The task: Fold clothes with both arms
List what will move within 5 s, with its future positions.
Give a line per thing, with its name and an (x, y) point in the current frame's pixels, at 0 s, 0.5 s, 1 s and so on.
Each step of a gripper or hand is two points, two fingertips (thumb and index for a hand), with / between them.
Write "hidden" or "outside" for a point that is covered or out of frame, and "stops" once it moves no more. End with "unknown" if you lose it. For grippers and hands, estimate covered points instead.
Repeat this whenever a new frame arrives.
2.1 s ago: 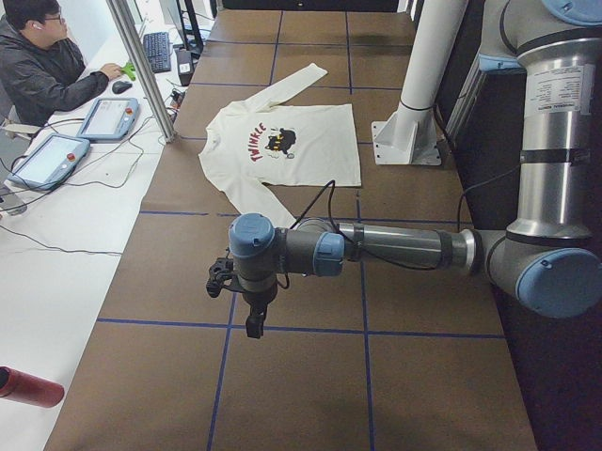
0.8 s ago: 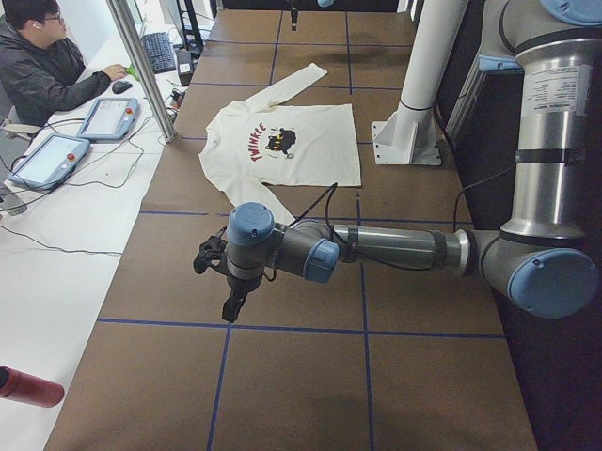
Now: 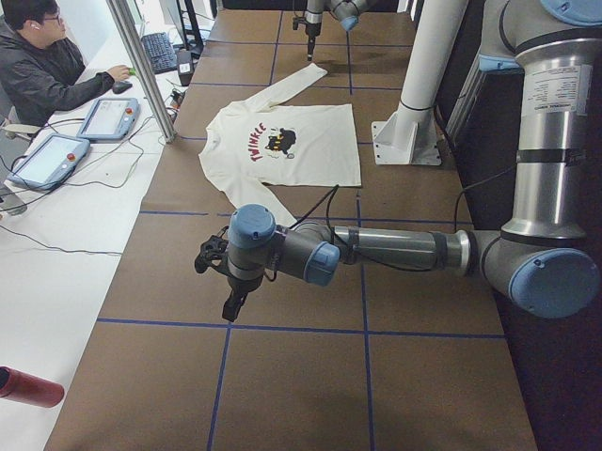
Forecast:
human hand on the left: (126, 70)/(134, 71) (127, 70)/(134, 71) (127, 70)/(133, 71) (126, 70)/(133, 71) (124, 70)/(130, 72) (121, 70)/(128, 73) (119, 69)/(125, 73) (117, 69)/(122, 73) (114, 68)/(119, 73) (109, 67)/(114, 71) (103, 66)/(108, 70)
human hand on the right: outside outside outside outside outside (73, 63)/(76, 69) (92, 62)/(96, 67) (110, 60)/(115, 65) (122, 60)/(127, 65) (113, 62)/(119, 68) (104, 64)/(110, 71)
robot's right gripper: (310, 60)/(311, 52) (315, 68)/(316, 60) (318, 71)/(319, 63) (318, 71)/(319, 63) (318, 71)/(319, 65) (319, 69)/(319, 69) (316, 68)/(316, 68) (290, 72)/(290, 72) (246, 78)/(246, 78) (229, 116)/(230, 115) (251, 149)/(251, 149)

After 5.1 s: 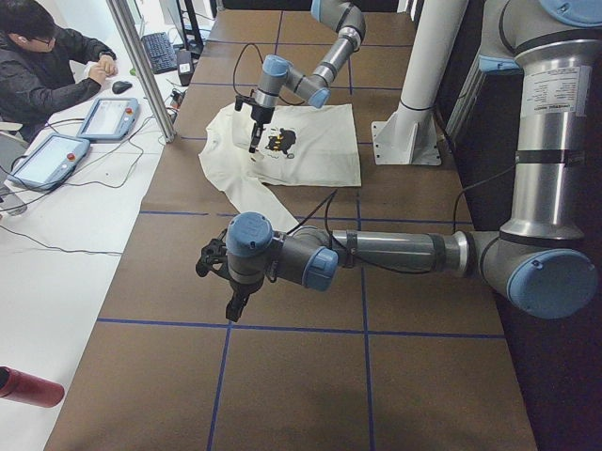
human hand on the right: (102, 65)/(108, 71) (100, 66)/(106, 73) (102, 66)/(108, 72) (110, 64)/(116, 68) (111, 63)/(117, 67) (115, 58)/(121, 61) (118, 53)/(124, 57) stops
robot's left gripper: (237, 314)/(253, 283) (236, 317)/(252, 286) (235, 323)/(251, 292) (233, 318)/(248, 288) (238, 303)/(245, 272) (268, 284)/(265, 256) (301, 262)/(293, 238) (313, 262)/(304, 239) (312, 269)/(304, 247) (312, 274)/(303, 252) (315, 274)/(306, 252)
robot's right gripper: (251, 152)/(251, 151) (243, 155)/(243, 154) (239, 155)/(240, 151) (242, 156)/(244, 146) (252, 137)/(255, 126) (260, 103)/(264, 92) (276, 76)/(276, 65) (283, 71)/(284, 60) stops

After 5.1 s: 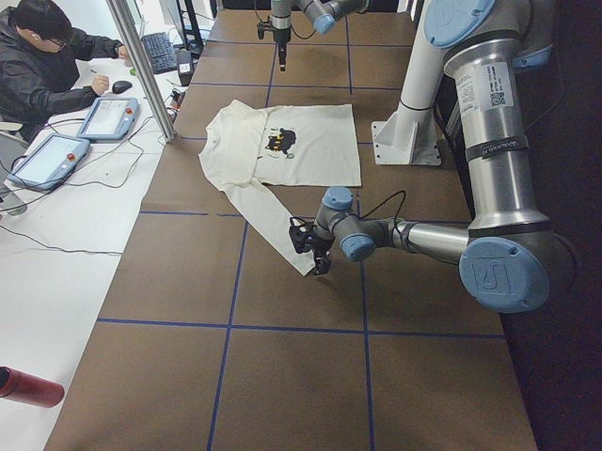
cream long-sleeve shirt: (276, 164) (276, 164) (276, 163) (276, 163) (276, 160) (276, 154) (277, 147) stops
robot's left gripper: (315, 274)/(307, 253) (314, 271)/(308, 257) (312, 265)/(310, 261) (312, 251)/(312, 250) (297, 223)/(297, 222) (251, 168)/(251, 168) (231, 107)/(231, 107) (232, 93)/(232, 92) (242, 97)/(241, 93) (246, 105)/(245, 89) (257, 127)/(258, 109)
robot's right gripper: (284, 70)/(284, 60) (284, 70)/(284, 59) (284, 70)/(284, 59) (284, 69)/(284, 58) (289, 62)/(290, 51) (293, 58)/(294, 47) (294, 57)/(295, 47) (294, 57)/(295, 47) (294, 58)/(295, 47) (293, 59)/(295, 49) (299, 73)/(301, 64)

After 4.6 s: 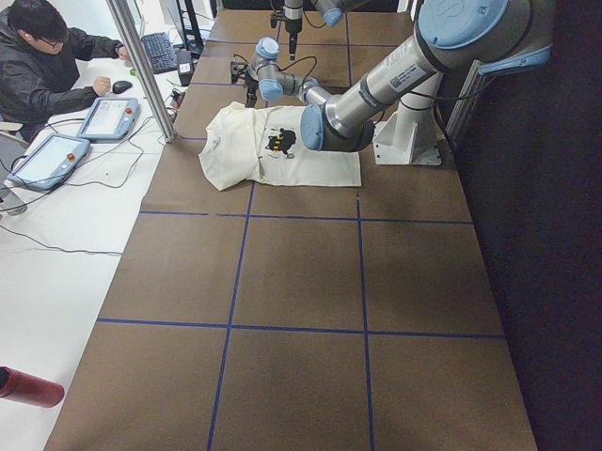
human hand on the left: (104, 79)/(110, 82) (104, 79)/(110, 82) (104, 79)/(110, 82) (102, 77)/(107, 82) (100, 76)/(106, 82) (99, 77)/(104, 83) (97, 77)/(103, 83) (95, 76)/(101, 82) (94, 74)/(100, 81) (94, 71)/(99, 78) (93, 68)/(99, 75)
robot's left gripper: (247, 107)/(246, 90) (259, 130)/(260, 112) (279, 154)/(282, 136) (286, 163)/(290, 144) stops
robot's right gripper: (293, 60)/(295, 50) (300, 75)/(303, 67) (318, 93)/(321, 84) (336, 104)/(339, 94) (348, 109)/(349, 98) (349, 110)/(351, 100) (349, 110)/(350, 102) stops

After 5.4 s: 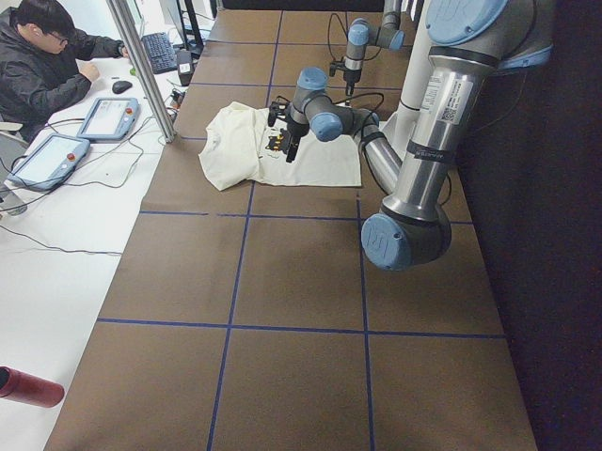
human hand on the left: (93, 66)/(99, 72) (99, 73)/(105, 78) (102, 76)/(107, 81) (102, 77)/(108, 81) (102, 77)/(108, 81) (98, 73)/(104, 79) (94, 70)/(100, 76) (96, 68)/(101, 74) (97, 66)/(103, 72) (96, 64)/(102, 70) (93, 62)/(99, 67)
human hand on the right: (122, 54)/(127, 57) (122, 54)/(127, 57) (110, 60)/(115, 63) (90, 71)/(96, 73) (72, 81)/(80, 82) outside outside outside outside outside outside
robot's left gripper: (288, 162)/(292, 143) (308, 176)/(306, 155) (343, 182)/(336, 163) (356, 185)/(349, 170) (357, 189)/(350, 175) (358, 190)/(351, 178) (357, 189)/(352, 179) (357, 186)/(354, 180) stops

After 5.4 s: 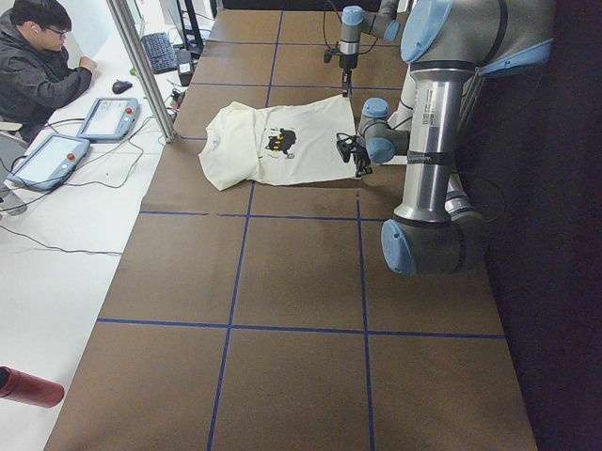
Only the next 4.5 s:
cream long-sleeve shirt: (278, 143) (293, 139) (308, 136) (310, 136) (300, 138) (289, 141) (283, 143) stops
robot's left gripper: (358, 176)/(358, 175) (366, 158)/(366, 158) (388, 148)/(388, 147) (391, 142)/(391, 141) (363, 143)/(363, 143) (322, 145)/(321, 145) (280, 153)/(280, 153) (261, 166)/(261, 165) (255, 172)/(255, 172) (253, 171)/(253, 170)
robot's right gripper: (345, 96)/(346, 96) (355, 86)/(355, 86) (372, 74)/(372, 74) (368, 76)/(368, 76) (336, 75)/(336, 75) (304, 74)/(304, 74) (283, 78)/(283, 78) (268, 84)/(268, 83) (259, 92)/(260, 91) (258, 95)/(258, 95)

